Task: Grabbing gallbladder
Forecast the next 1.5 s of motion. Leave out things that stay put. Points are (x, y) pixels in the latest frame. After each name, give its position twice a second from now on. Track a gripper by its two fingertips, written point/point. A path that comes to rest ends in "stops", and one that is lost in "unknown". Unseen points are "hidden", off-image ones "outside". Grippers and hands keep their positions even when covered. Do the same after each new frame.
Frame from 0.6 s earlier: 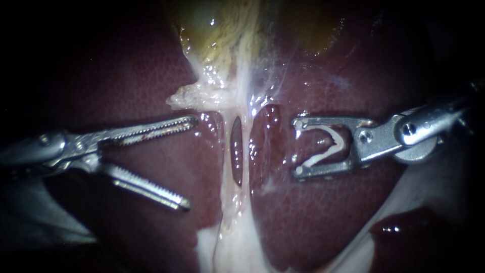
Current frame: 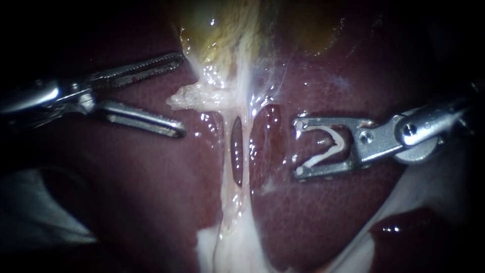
left gripper: (183, 58)/(184, 133) (199, 83)/(201, 127) (205, 101)/(207, 113) (200, 96)/(202, 104)

